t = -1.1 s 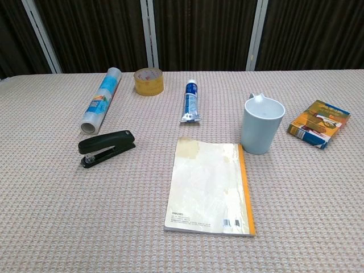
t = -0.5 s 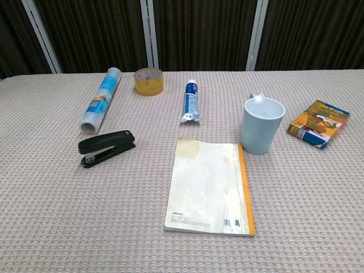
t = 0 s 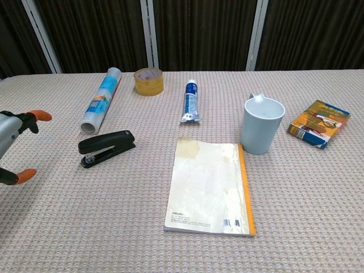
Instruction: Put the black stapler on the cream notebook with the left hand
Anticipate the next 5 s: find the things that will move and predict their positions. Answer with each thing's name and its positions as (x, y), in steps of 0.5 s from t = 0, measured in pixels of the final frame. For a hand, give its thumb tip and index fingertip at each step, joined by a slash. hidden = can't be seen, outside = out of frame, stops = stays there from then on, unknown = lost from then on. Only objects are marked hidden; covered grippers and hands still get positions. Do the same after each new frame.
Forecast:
black stapler: (107, 148) (107, 148) (107, 148) (107, 148) (107, 148) (109, 148) (119, 136) (178, 140) (215, 149) (215, 158) (215, 164)
left robot hand: (35, 171)/(51, 118) (72, 160)/(79, 111) (89, 157)/(93, 111) (98, 161)/(102, 118) (110, 160)/(113, 123) (115, 157)/(113, 134) (123, 144)/(120, 125) (183, 149)/(181, 129) (217, 158)/(216, 139) (219, 164)/(219, 140) (219, 165)/(224, 129)

